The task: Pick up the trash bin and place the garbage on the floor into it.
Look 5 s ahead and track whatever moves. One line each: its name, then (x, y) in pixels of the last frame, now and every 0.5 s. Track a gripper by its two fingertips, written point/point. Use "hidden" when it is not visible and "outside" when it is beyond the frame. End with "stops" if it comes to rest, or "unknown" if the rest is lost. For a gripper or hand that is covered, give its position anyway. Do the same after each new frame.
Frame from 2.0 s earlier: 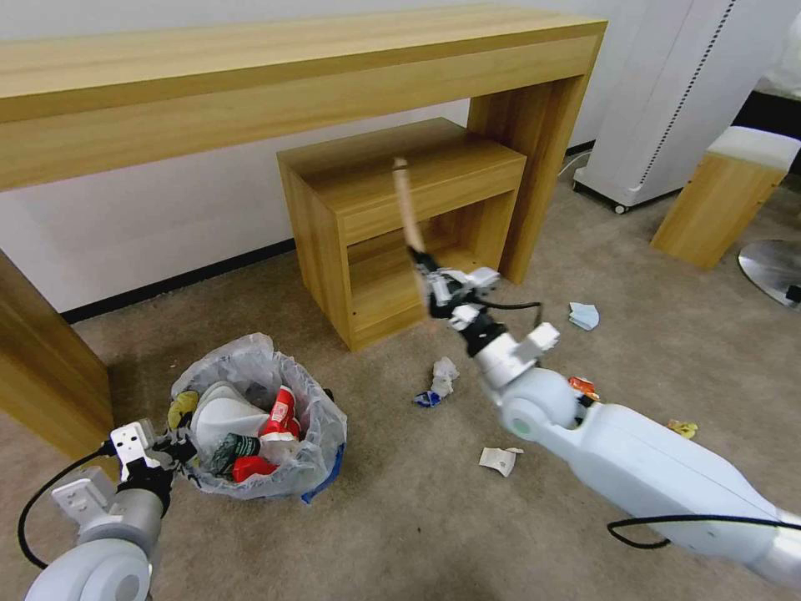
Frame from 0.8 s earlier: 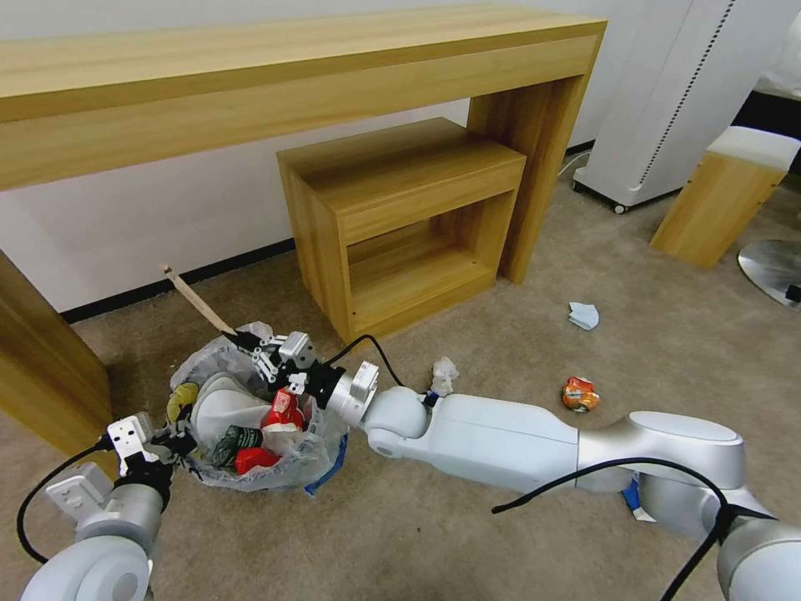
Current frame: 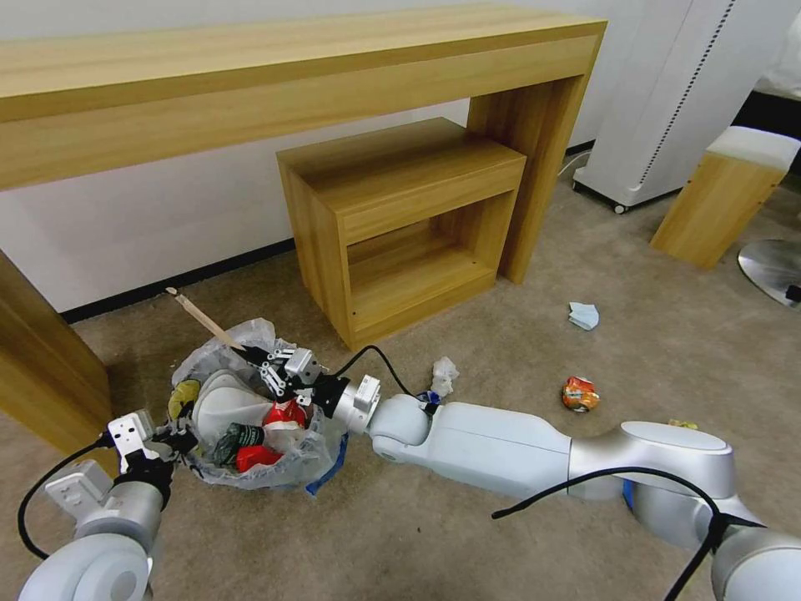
long tan stick: (217, 331) (263, 389) hidden hidden hidden hidden hidden hidden hidden hidden hidden
robot's right gripper: (237, 349)/(237, 349) (244, 346)/(238, 355) (248, 326)/(243, 332) (368, 245)/(340, 258) (519, 244)/(473, 245) (591, 289)/(542, 283) (590, 373)/(544, 360) (567, 447)/(522, 434) (538, 456)/(496, 448) (523, 462)/(484, 456) (512, 460)/(477, 456)

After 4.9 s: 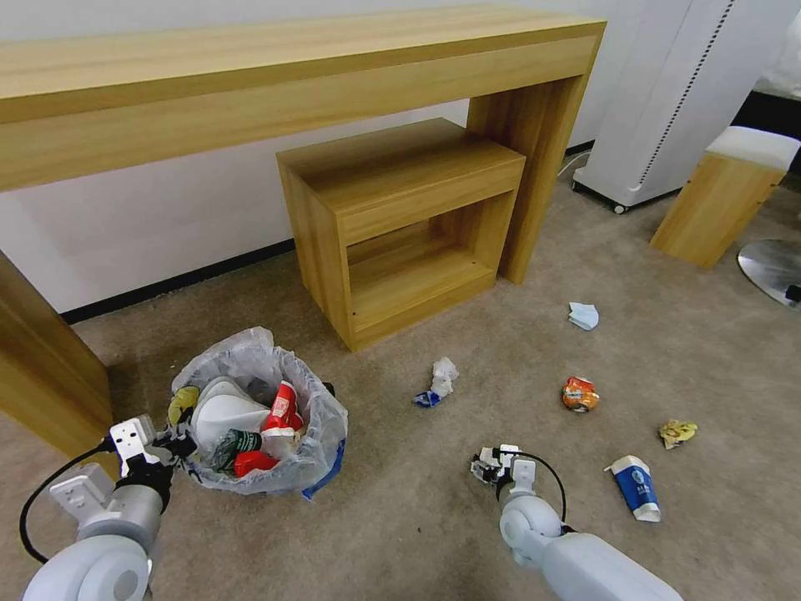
crushed white paper cup: (499, 461) (500, 455) (496, 435) (438, 317) (306, 269) (265, 342) (261, 359) (258, 377) (256, 390) stops
robot's right gripper: (513, 460)/(477, 455) (505, 459)/(486, 457) (495, 440)/(491, 440) (423, 307)/(423, 308) (287, 291)/(287, 291) (254, 355)/(254, 355) (261, 370)/(261, 371) (268, 370)/(242, 385) (302, 320)/(257, 337) (398, 237)/(351, 235) (546, 267)/(501, 258)

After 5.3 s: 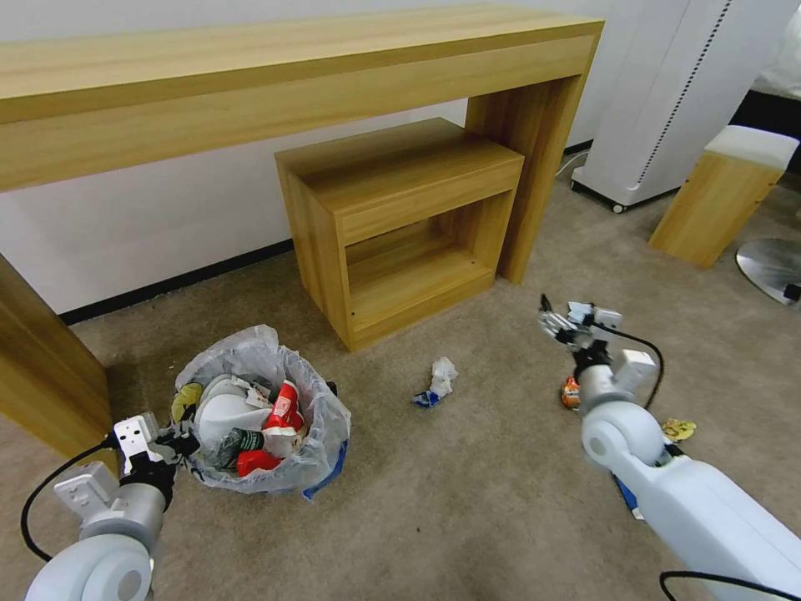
white and blue plastic wrapper: (438, 382) (438, 382) (438, 383) (438, 390) (439, 402) (440, 413) (442, 426) stops
blue paper cup: (636, 488) (636, 488) (636, 489) (639, 500) (646, 518) (652, 536) hidden hidden (665, 558) stops
robot's right gripper: (600, 307)/(550, 297) (639, 318)/(583, 310) (648, 319)/(590, 312) (647, 318)/(589, 311) (639, 320)/(582, 314) (625, 317)/(570, 311) (601, 334)/(549, 327) (522, 388)/(481, 376) (466, 412)/(427, 401) (469, 433)/(434, 426) (462, 432)/(440, 428)

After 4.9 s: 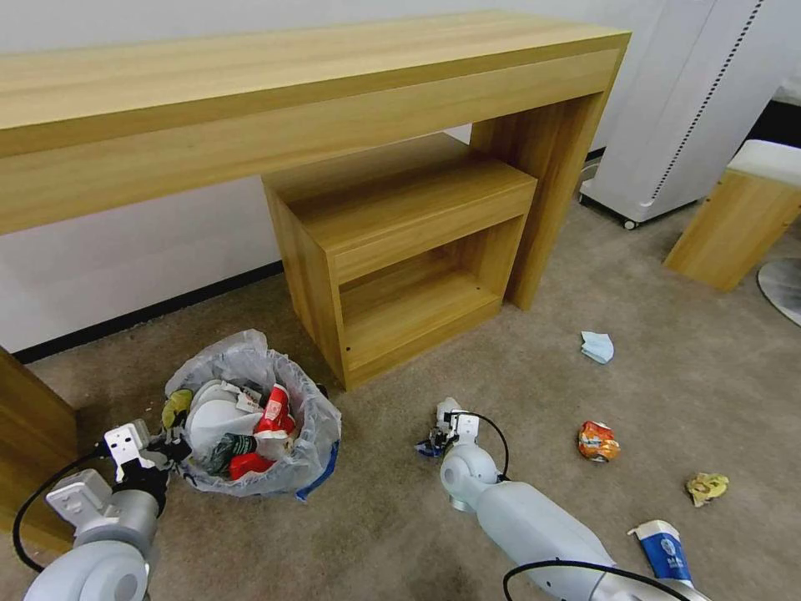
white and blue plastic wrapper: (442, 428) (449, 427) (438, 369) (361, 291) (258, 309) (253, 345) (255, 376) (274, 393) (280, 405) (283, 408) (285, 411)
blue paper cup: (665, 558) (665, 558) (665, 558) (665, 558) (665, 558) (665, 558) (665, 558) (665, 558) (665, 558) (660, 554) (649, 544)
robot's right gripper: (464, 432)/(438, 428) (461, 439)/(453, 438) (468, 386)/(468, 386) (348, 262)/(347, 262) (268, 340)/(267, 341) (264, 367)/(259, 371) (281, 361)/(253, 384) (284, 343)/(245, 368) (387, 266)/(348, 272) (556, 270)/(509, 265) (622, 294)/(570, 285)

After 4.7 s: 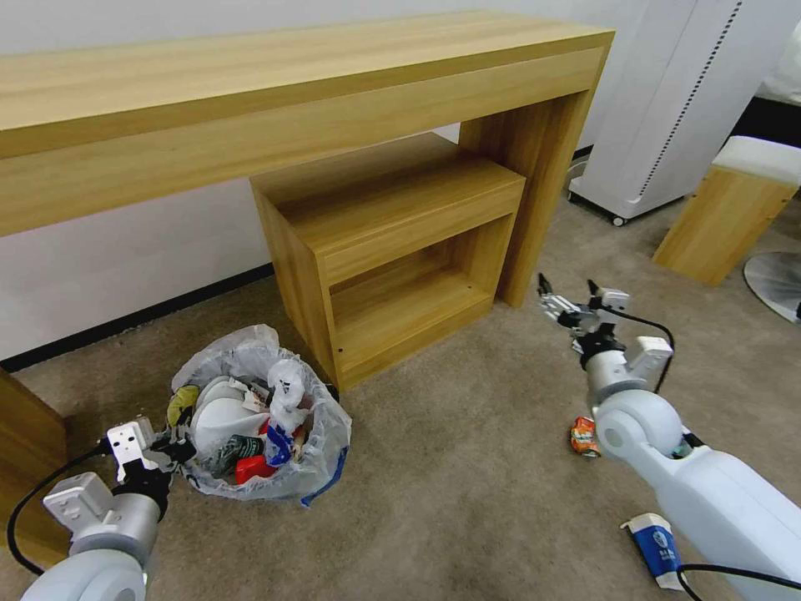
blue paper cup: (657, 551) (644, 539) (631, 528) (616, 516) (601, 505) (588, 495) (577, 488) (568, 482) (561, 478) (563, 476) (565, 473)
robot's right gripper: (591, 282)/(541, 275) (629, 298)/(577, 288) (638, 302)/(585, 292) (637, 305)/(584, 295) (631, 307)/(579, 298) (630, 310)/(577, 302) (628, 314)/(576, 305) (623, 380)/(572, 366) (588, 451)/(540, 440) (604, 499)/(554, 495) (614, 469)/(565, 470)

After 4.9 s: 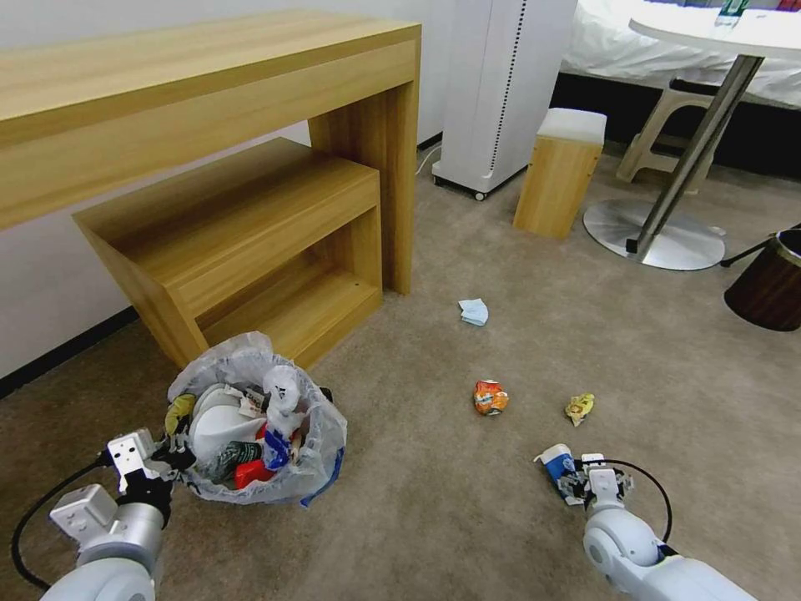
blue paper cup: (564, 473) (568, 470) (568, 456) (568, 438) (473, 283) (382, 318) (292, 354) (248, 375) (241, 386) (239, 396) (237, 406)
robot's right gripper: (616, 470)/(566, 471) (603, 467)/(565, 469) (597, 468)/(585, 469) (575, 438)/(575, 438) (474, 276)/(474, 276) (321, 275)/(321, 275) (282, 355)/(282, 355) (271, 389)/(270, 389) (267, 384)/(252, 396) (298, 347)/(255, 374) (444, 238)/(398, 236)

